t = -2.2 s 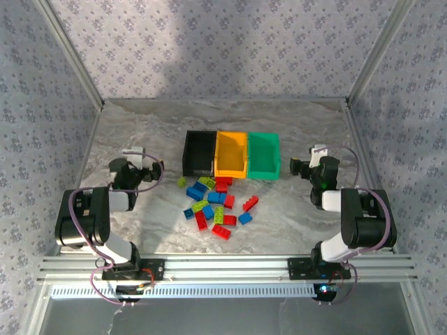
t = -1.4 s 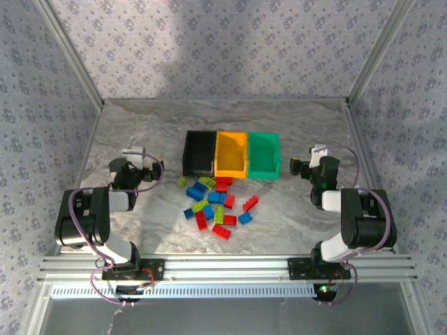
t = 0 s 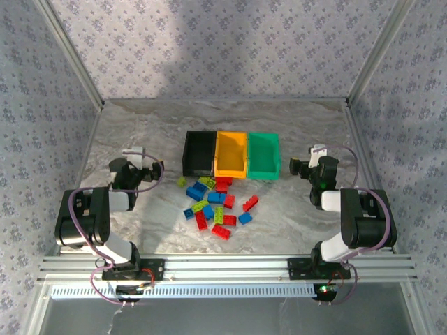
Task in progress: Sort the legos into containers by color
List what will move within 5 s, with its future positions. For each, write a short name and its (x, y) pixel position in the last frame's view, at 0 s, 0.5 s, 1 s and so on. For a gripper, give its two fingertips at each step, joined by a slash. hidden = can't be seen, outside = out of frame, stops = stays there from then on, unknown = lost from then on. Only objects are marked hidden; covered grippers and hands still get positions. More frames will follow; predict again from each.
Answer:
small lime green brick: (182, 182) (182, 182) (182, 182) (182, 182) hidden hidden hidden hidden hidden (231, 157) (233, 154)
robot's left gripper: (137, 158)/(159, 160) (132, 156)/(155, 156) (133, 172)/(154, 164) (159, 191)/(177, 186) (171, 185)/(185, 182) (177, 182)/(187, 181) (178, 182)/(182, 182) (182, 168)/(186, 168) (220, 148)/(223, 149) (220, 149)/(231, 152) (193, 168)/(207, 171)
robot's right gripper: (295, 158)/(319, 158) (294, 151)/(320, 150) (279, 160)/(301, 164) (268, 168)/(292, 166) (268, 169)/(293, 167) (267, 171)/(292, 168) stops

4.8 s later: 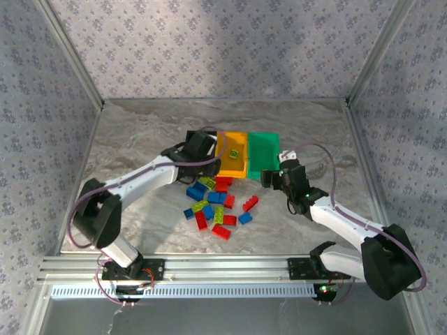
long red brick: (250, 203) (250, 203) (250, 203) hidden hidden hidden hidden (266, 159) (258, 161) stops
robot's left gripper: (203, 162)/(216, 166) (179, 168)/(193, 169) (176, 167)/(186, 168) (171, 173)/(182, 174) (170, 171)/(182, 172) (166, 172)/(179, 173) (165, 171)/(177, 172) (163, 172)/(175, 172) (171, 184)/(184, 184) (177, 191)/(189, 187) (180, 197)/(192, 191)
robot's right gripper: (266, 171)/(291, 169) (257, 180)/(282, 177) (253, 200)/(278, 202) (244, 200)/(262, 203) (246, 201)/(251, 202) (249, 199)/(253, 199) (269, 165)/(272, 166) (264, 153)/(273, 155) (255, 170)/(267, 169) (249, 183)/(261, 178) (259, 179)/(273, 175)

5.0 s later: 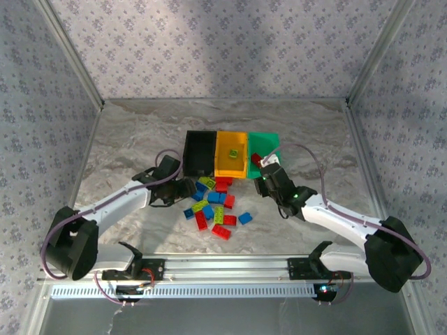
long blue brick: (195, 193) (195, 193) (194, 195) hidden hidden hidden (198, 154) stops
robot's left gripper: (180, 197)/(192, 191) (185, 195)/(197, 189) (190, 197)/(199, 193) (184, 197)/(189, 194) (183, 167)/(188, 166) (190, 150)/(201, 148) (181, 175)/(192, 174) (178, 177)/(189, 174) (175, 179)/(186, 177) (172, 179)/(183, 177) (176, 183)/(186, 181)
robot's right gripper: (259, 179)/(273, 175) (261, 178)/(274, 175) (264, 178)/(277, 175) (264, 177)/(277, 175) (263, 177)/(277, 175) (263, 177)/(276, 175) (256, 179)/(270, 176) (228, 200)/(243, 195) (220, 204)/(236, 197) (229, 198)/(239, 195) (261, 160)/(275, 160)

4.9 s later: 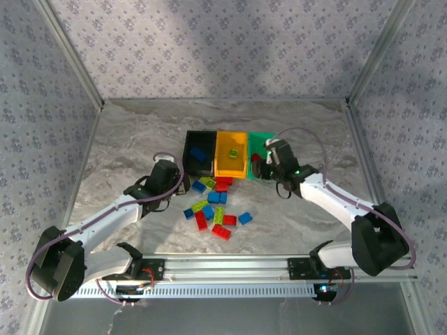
red brick: (230, 220) hidden hidden hidden hidden hidden hidden (257, 166) stops
robot's left gripper: (175, 181)/(186, 180) (174, 186)/(184, 184) (168, 185)/(178, 182) (168, 185)/(177, 182) (167, 186)/(177, 183) (168, 187)/(178, 184) (175, 191)/(184, 189) (185, 198)/(195, 197) (198, 195)/(208, 196) (207, 193)/(217, 196) (206, 194)/(219, 197)
robot's right gripper: (255, 167)/(267, 166) (249, 167)/(265, 165) (230, 216)/(242, 207) (224, 225)/(234, 213) (227, 223)/(232, 216) (239, 184)/(245, 181) (258, 159)/(271, 159) (252, 176)/(266, 172) (254, 185)/(268, 181) stops

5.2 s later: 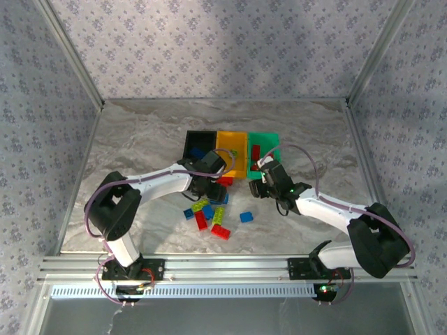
blue brick: (215, 199) (215, 199) hidden hidden hidden hidden hidden (198, 145) stops
small blue brick: (224, 199) (225, 199) (230, 198) (237, 195) (239, 195) hidden hidden hidden hidden hidden (196, 158)
robot's left gripper: (207, 194)/(220, 197) (209, 195)/(223, 199) (205, 196)/(218, 200) (205, 197)/(215, 200) (193, 162)/(203, 163) (191, 144)/(206, 145) (191, 156)/(206, 158) (184, 165)/(200, 166) (182, 170)/(198, 172) (172, 176)/(187, 177) (169, 184)/(184, 184)
robot's right gripper: (254, 184)/(268, 179) (253, 184)/(267, 179) (253, 184)/(268, 179) (252, 183)/(267, 178) (252, 184)/(267, 179) (244, 188)/(258, 182) (230, 193)/(244, 186) (232, 195)/(242, 189) (231, 193)/(239, 189) (198, 157)/(207, 152) (197, 162)/(209, 155)

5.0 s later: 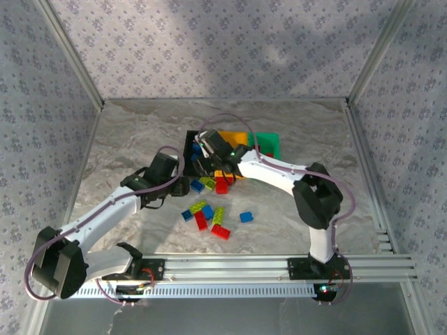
blue brick: (197, 186) (197, 186) (197, 186) (195, 186) (194, 187) hidden hidden hidden hidden (197, 162) (197, 160)
robot's left gripper: (170, 185)/(185, 185) (181, 192)/(195, 190) (189, 182)/(204, 183) (191, 180)/(204, 184) (189, 182)/(203, 186) (187, 187)/(201, 191) (185, 189)/(199, 194) (188, 186)/(198, 190) (187, 160)/(199, 162) (183, 159)/(201, 162) (175, 173)/(194, 175)
robot's right gripper: (199, 164)/(212, 157) (226, 177)/(239, 171) (239, 178)/(253, 172) (248, 179)/(263, 175) (249, 180)/(264, 175) (250, 181)/(264, 176) (250, 181)/(265, 177) (252, 181)/(266, 177) (250, 183)/(264, 178) (239, 194)/(253, 189) (218, 194)/(232, 188)

